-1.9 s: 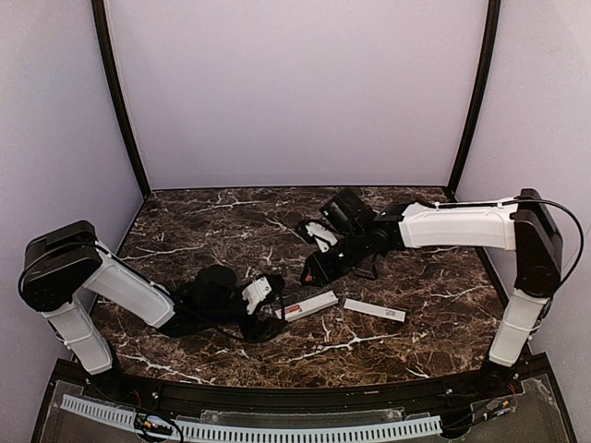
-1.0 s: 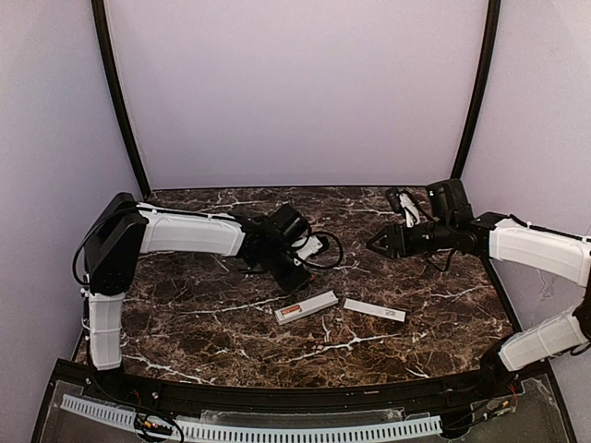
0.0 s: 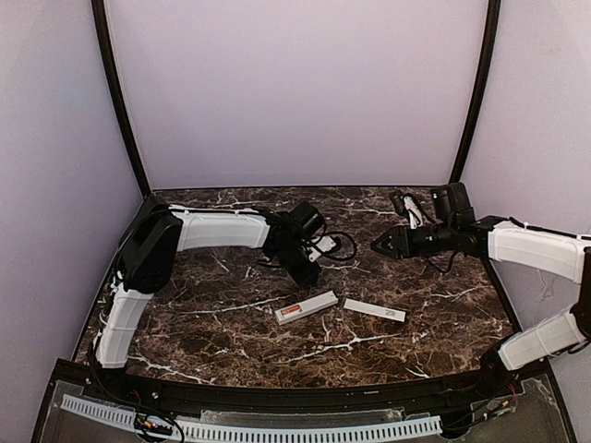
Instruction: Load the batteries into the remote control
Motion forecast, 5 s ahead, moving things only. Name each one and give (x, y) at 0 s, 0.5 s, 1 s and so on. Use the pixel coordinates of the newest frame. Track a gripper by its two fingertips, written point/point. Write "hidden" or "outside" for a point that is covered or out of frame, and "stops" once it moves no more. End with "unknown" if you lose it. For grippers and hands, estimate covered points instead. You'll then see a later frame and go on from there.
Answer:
orange battery: hidden (298, 267) (293, 241) (289, 219) (288, 215) (289, 217) (290, 219) (291, 222) (299, 239) (299, 253) (296, 268)
robot's left gripper: (309, 277)/(314, 282) (307, 277)/(310, 279) (299, 210)/(301, 211) (288, 209)/(289, 210) (287, 206)/(288, 207) (288, 208)/(289, 209) (290, 212)/(290, 213) (290, 214)/(291, 217) (264, 207)/(273, 212) (272, 250)/(282, 256) (283, 253)/(292, 258)
robot's right gripper: (372, 245)/(383, 244) (375, 241)/(383, 240) (347, 234)/(351, 231) (297, 236)/(300, 231) (286, 233)/(289, 228) (286, 236)/(288, 232) (285, 236)/(286, 233) (286, 238)/(287, 236) (298, 249)/(300, 247) (302, 268)/(303, 266) (297, 278)/(297, 276)

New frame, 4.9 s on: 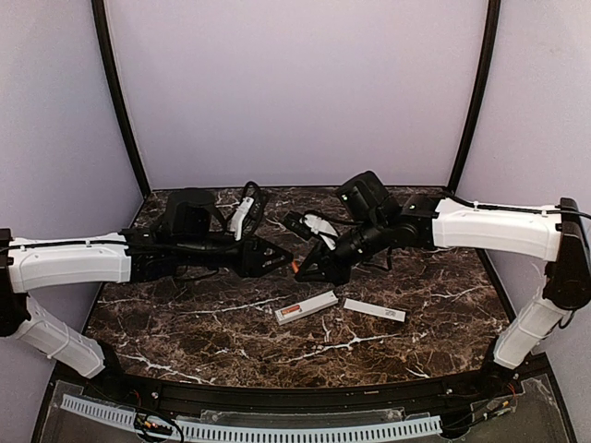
orange battery: (295, 269) (297, 268) (280, 259) (244, 246) (229, 250) (225, 256) (228, 268) (234, 277) (234, 273) (232, 269) (232, 268)
robot's left gripper: (283, 253)/(292, 258) (290, 255)/(292, 257) (280, 248)/(282, 249) (230, 234)/(232, 233) (221, 240)/(224, 239) (215, 247)/(217, 246) (222, 265)/(224, 264) (229, 268)/(231, 268) (228, 266)/(230, 265) (225, 261)/(227, 260) (224, 259)/(226, 258)
robot's right gripper: (297, 278)/(297, 276) (296, 279)/(297, 277) (304, 281)/(314, 254) (313, 313)/(321, 279) (307, 315)/(311, 284) (312, 312)/(315, 296) (307, 314)/(312, 300) (293, 319)/(306, 300) (298, 277)/(302, 273) (295, 299)/(295, 299) (295, 300)/(296, 299)

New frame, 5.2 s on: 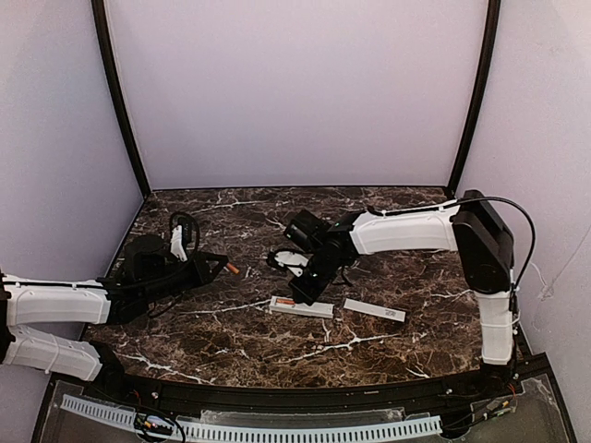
orange battery: (232, 268) (231, 268) (231, 270) (252, 295) (266, 298) (280, 299) (283, 299) (284, 301) stops
robot's left gripper: (224, 259)/(226, 258) (223, 259)/(225, 258) (223, 262)/(225, 261) (246, 286)/(248, 285) (269, 283)/(271, 282) (276, 290)/(279, 289) (277, 290)/(280, 289) (278, 293)/(281, 292) (278, 295)/(281, 294) (274, 299)/(282, 297) (264, 296)/(281, 295)
robot's right gripper: (296, 301)/(296, 300) (292, 300)/(293, 300) (290, 302)/(294, 297) (307, 279)/(316, 269) (318, 295)/(327, 285) (327, 301)/(335, 291) stops

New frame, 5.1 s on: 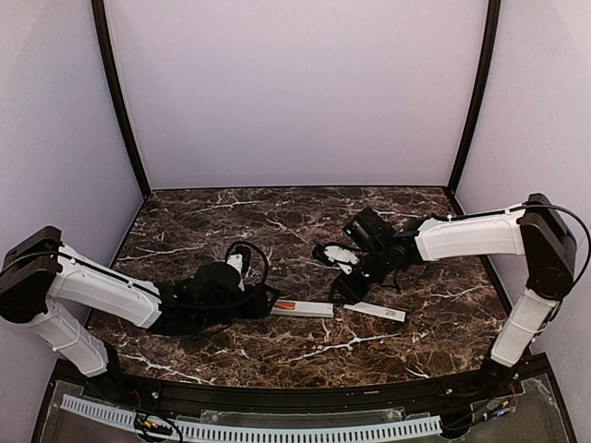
robot's left gripper: (261, 293)/(278, 292) (264, 286)/(279, 289) (262, 291)/(275, 293) (265, 295)/(275, 297) (273, 291)/(280, 293) (274, 294)/(279, 296) (277, 296)/(280, 297) (272, 290)/(276, 291) (269, 291)/(275, 293) stops
robot's right gripper: (331, 300)/(338, 291) (326, 310)/(335, 297) (323, 318)/(330, 305) (319, 324)/(324, 312) stops

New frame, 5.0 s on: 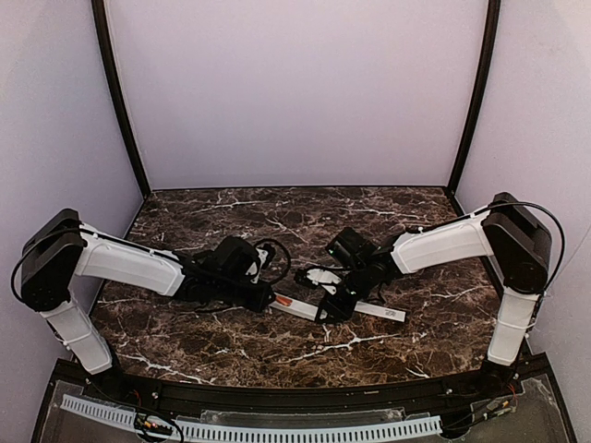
orange battery: (282, 300) (281, 300) (281, 300) (281, 301) (281, 301) (281, 301) (281, 301) (281, 301) (280, 302) (281, 306) (285, 314)
orange battery: (283, 298) (283, 298) (283, 298) (283, 298) (283, 298) (283, 298) (283, 298) (283, 298) (282, 299) (282, 303) (284, 311)
robot's left gripper: (267, 294)/(274, 297) (272, 282)/(279, 285) (272, 289)/(279, 291) (274, 291)/(277, 292) (275, 294)/(277, 295) (275, 295)/(277, 296) (274, 298)/(279, 300) (275, 303)/(280, 305) (257, 281)/(265, 284) (257, 286)/(269, 291) (254, 284)/(269, 289)
robot's right gripper: (317, 321)/(321, 313) (318, 320)/(321, 312) (318, 320)/(321, 312) (318, 320)/(322, 312) (317, 320)/(321, 312) (317, 320)/(321, 312) (317, 320)/(321, 312) (318, 319)/(322, 311) (318, 319)/(322, 311) (318, 316)/(327, 300) (322, 296)/(333, 281)

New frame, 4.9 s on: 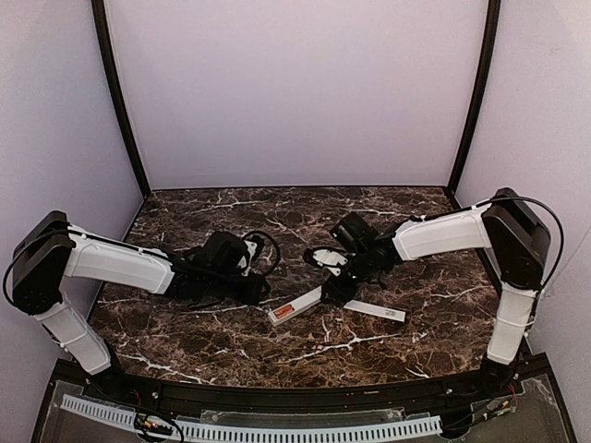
white battery cover: (375, 310) (375, 310) (375, 310) (375, 310) (373, 311) (369, 313) (367, 315) (366, 317) (364, 317) (363, 317) (364, 307)
robot's left gripper: (255, 284)/(269, 289) (260, 284)/(277, 292) (264, 279)/(281, 287) (262, 279)/(280, 288) (259, 280)/(280, 291) (254, 285)/(280, 297) (249, 291)/(277, 303) (249, 290)/(277, 303) (248, 290)/(276, 302) (256, 300)/(281, 320) (265, 302)/(287, 328)
robot's right gripper: (323, 300)/(333, 285) (334, 290)/(347, 274) (368, 310)/(382, 296) (382, 316)/(395, 302) (382, 320)/(391, 310) (376, 325)/(381, 318) (372, 330)/(382, 317) (372, 330)/(381, 317) (372, 332)/(378, 323) (373, 327)/(379, 318) (374, 315)/(380, 307)

